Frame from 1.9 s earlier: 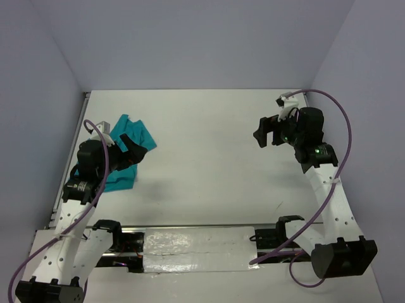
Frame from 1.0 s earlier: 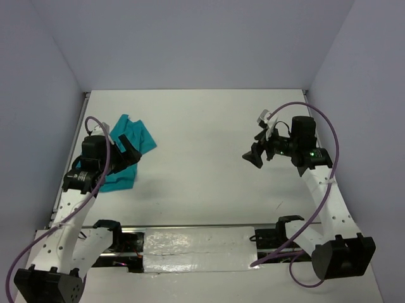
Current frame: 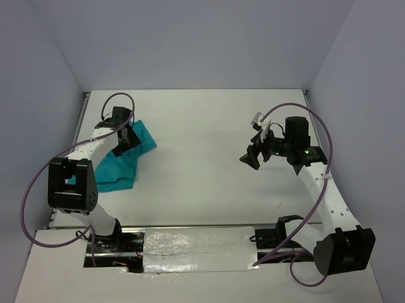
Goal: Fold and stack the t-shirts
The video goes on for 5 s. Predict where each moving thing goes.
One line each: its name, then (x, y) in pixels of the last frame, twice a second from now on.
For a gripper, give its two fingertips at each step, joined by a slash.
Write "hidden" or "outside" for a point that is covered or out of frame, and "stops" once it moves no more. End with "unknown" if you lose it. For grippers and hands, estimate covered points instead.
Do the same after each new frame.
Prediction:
teal t-shirt: (119, 158) (119, 158) (121, 156) (130, 148) (154, 151) (177, 158) (185, 160) stops
robot's left gripper: (122, 153)/(134, 146) (122, 154)/(133, 148) (125, 154)/(127, 153) (128, 133)/(128, 133) (157, 130)/(157, 130) (203, 149)/(203, 149) (210, 161)/(221, 163) (203, 167)/(217, 172) (203, 181)/(216, 190) (205, 180)/(209, 183) (207, 178)/(207, 178)

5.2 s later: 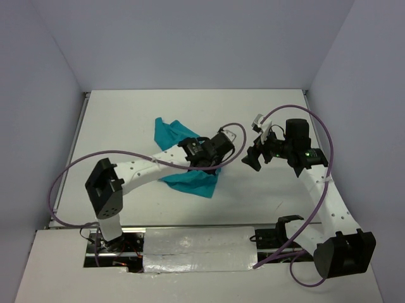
teal t-shirt: (186, 158) (195, 153) (197, 157) (197, 161) (196, 160) stops
robot's left gripper: (210, 167)/(210, 167) (205, 116)/(205, 116) (192, 119)/(192, 119) (179, 146)/(179, 146) (172, 123)/(172, 123) (166, 125)/(181, 121) (180, 145)/(188, 141) (186, 146)/(194, 142) (188, 144)/(193, 141) (189, 142)/(189, 142) (181, 124)/(181, 124)
robot's right gripper: (242, 159)/(253, 142) (240, 158)/(251, 141) (231, 149)/(242, 136) (234, 151)/(245, 137) stops

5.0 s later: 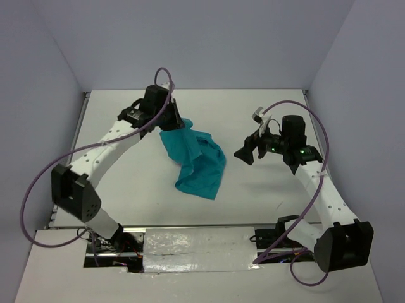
teal t-shirt: (194, 158) (187, 162) (170, 172) (159, 178) (159, 179) (160, 178) (176, 170) (192, 172) (199, 176) (201, 184) (199, 186)
robot's left gripper: (183, 125)/(183, 125) (138, 158)/(138, 158) (107, 166)/(107, 166) (104, 181)/(104, 181) (106, 181)/(106, 181) (107, 181)/(107, 181) (115, 171)/(115, 171) (121, 158)/(121, 158) (120, 169)/(120, 169) (131, 176)/(131, 176) (122, 177)/(122, 177)
robot's right gripper: (234, 153)/(246, 140) (216, 147)/(228, 138) (206, 140)/(215, 128) (181, 148)/(185, 132) (175, 152)/(181, 138) (179, 147)/(180, 145) (222, 133)/(222, 133) (249, 164)/(249, 164) (259, 168)/(259, 168) (263, 188)/(271, 174) (234, 162)/(230, 145)

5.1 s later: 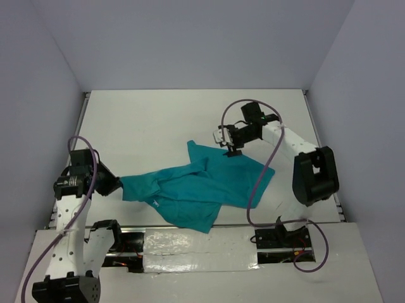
teal t-shirt: (198, 186) (199, 187) (199, 187) (199, 187) (199, 187) (195, 177) (193, 156) (198, 124) (197, 114) (194, 121) (197, 132)
robot's left gripper: (122, 183)/(122, 183) (124, 197)/(124, 197) (125, 196)/(125, 196) (124, 196)/(124, 196) (125, 196)/(125, 196) (124, 194)/(124, 194) (114, 150)/(114, 150) (125, 95)/(125, 95) (105, 59)/(105, 59) (94, 67)/(94, 67) (135, 107)/(135, 107)
robot's right gripper: (224, 155)/(219, 138) (186, 132)/(190, 124) (189, 145)/(198, 139) (189, 147)/(196, 142) (189, 146)/(193, 143) (193, 139)/(194, 139) (235, 95)/(235, 95) (266, 80)/(266, 80) (294, 52)/(294, 52) (308, 49)/(308, 49) (272, 96)/(272, 96)

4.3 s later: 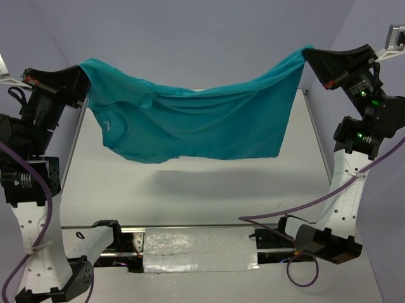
teal t-shirt: (193, 117) (196, 128) (199, 139) (199, 136) (199, 137) (199, 139) (199, 143) stops
robot's left gripper: (93, 60)/(93, 60) (121, 92)/(121, 92) (144, 101)/(144, 101) (148, 91)/(148, 91) (150, 96)/(150, 96) (148, 100)/(148, 100) (149, 112)/(149, 112) (149, 111)/(149, 111) (149, 113)/(149, 113) (148, 113)/(151, 111) (144, 114)/(151, 110)
robot's right gripper: (306, 47)/(306, 47) (289, 77)/(289, 77) (265, 102)/(265, 102) (263, 95)/(263, 95) (261, 98)/(261, 98) (259, 101)/(259, 101) (259, 104)/(259, 104) (259, 107)/(259, 107) (259, 109)/(259, 109) (257, 111)/(261, 116) (260, 107)/(266, 113)

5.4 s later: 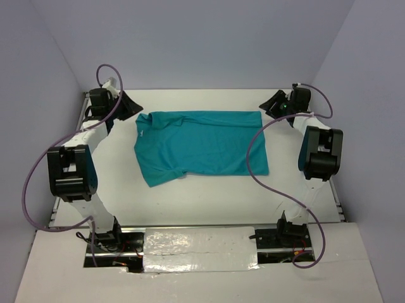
robot's left gripper: (138, 110)/(142, 108) (151, 103)/(154, 101) (158, 130)/(160, 128) (157, 135)/(160, 134) (144, 124)/(152, 120) (136, 174)/(143, 168) (138, 181)/(145, 176) (141, 184)/(147, 178) (142, 184)/(148, 178) (145, 177)/(147, 175) (146, 176)/(146, 176)
robot's right gripper: (260, 106)/(266, 112) (257, 107)/(263, 111) (257, 107)/(263, 112) (257, 110)/(263, 114) (256, 122)/(263, 122) (261, 150)/(271, 148) (263, 171)/(274, 172) (262, 171)/(272, 174) (261, 171)/(270, 173) (261, 170)/(270, 173) (262, 171)/(267, 173)

